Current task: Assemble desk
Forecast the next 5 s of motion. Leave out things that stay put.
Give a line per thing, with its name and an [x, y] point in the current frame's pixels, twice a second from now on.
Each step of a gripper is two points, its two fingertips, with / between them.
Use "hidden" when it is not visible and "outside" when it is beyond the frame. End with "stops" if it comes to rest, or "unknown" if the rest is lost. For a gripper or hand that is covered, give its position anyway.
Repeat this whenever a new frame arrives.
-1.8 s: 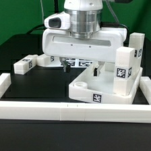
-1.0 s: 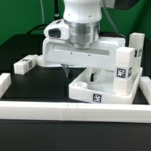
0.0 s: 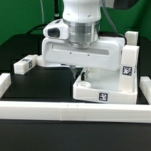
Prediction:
white desk top with attached legs: [110, 79] [110, 79] [108, 77] [94, 75] [83, 73] [82, 74] [84, 76] [91, 79] [99, 83] [104, 85] [105, 85]
gripper: [79, 78]/[81, 79] [79, 78]/[81, 79] [78, 79]/[80, 79] [68, 82]/[70, 81] [65, 82]/[67, 82] [80, 89]/[80, 88] [83, 90]/[84, 88] [108, 96]/[107, 95] [112, 101]/[112, 100] [111, 100]/[111, 93] [100, 86]/[102, 72]

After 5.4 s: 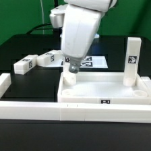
gripper: [76, 69]/[81, 57] [70, 69]/[80, 58] [33, 53]/[59, 45] [21, 53]/[48, 46] [5, 51]/[30, 43] [5, 51]/[31, 43] [10, 50]/[34, 46] [17, 48]/[38, 48] [19, 47]/[40, 47] [30, 51]/[50, 52] [34, 53]/[53, 54]

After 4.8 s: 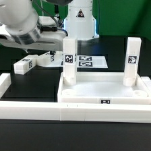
white desk leg: [25, 64] [25, 64] [25, 64] [24, 64] [24, 64] [21, 64] stops
gripper: [31, 51]/[51, 53] [36, 55]/[56, 57] [34, 57]/[54, 58] [31, 57]/[50, 58] [31, 57]/[50, 58] [27, 57]/[46, 57] [28, 51]/[47, 51] [28, 51]/[48, 51] [31, 53]/[50, 54] [34, 55]/[51, 57] [34, 56]/[52, 58]

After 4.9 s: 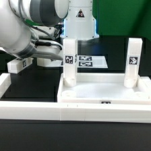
white desk leg: [49, 58] [49, 58] [50, 58] [51, 58] [50, 49] [49, 46] [46, 43] [40, 43] [32, 45] [31, 48] [36, 49]
gripper: [34, 56]/[52, 58] [35, 57]/[52, 59] [41, 58]/[48, 59] [42, 58]/[50, 59] [42, 49]/[50, 49] [41, 46]/[50, 45] [36, 35]/[46, 33] [31, 38]/[41, 37] [21, 34]/[32, 34] [23, 32]/[36, 32] [25, 35]/[38, 34]

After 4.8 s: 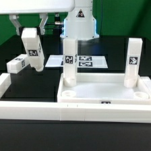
white desk leg: [33, 49] [40, 49] [46, 50] [64, 52] [82, 54] [121, 58] [128, 58] [139, 56] [143, 57] [145, 61] [146, 64]
gripper: [24, 34]/[37, 34] [35, 32]/[49, 31] [38, 30]/[52, 30] [59, 31]/[74, 32] [81, 34]/[96, 34] [117, 37]/[132, 36] [120, 37]/[135, 36] [132, 34]/[147, 34] [135, 35]/[150, 34] [137, 38]/[150, 38] [144, 42]/outside

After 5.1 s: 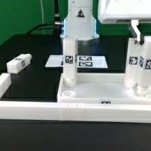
white desk leg: [147, 65] [146, 67] [146, 69] [146, 72] [146, 72] [146, 72] [146, 72] [146, 72] [146, 72] [146, 72] [144, 72]
gripper: [143, 43]/outside [143, 44]/outside [143, 48]/outside [141, 51]/outside [140, 51]/outside [131, 50]/outside [133, 39]/outside [133, 41]/outside [135, 44]/outside [132, 52]/outside [136, 53]/outside

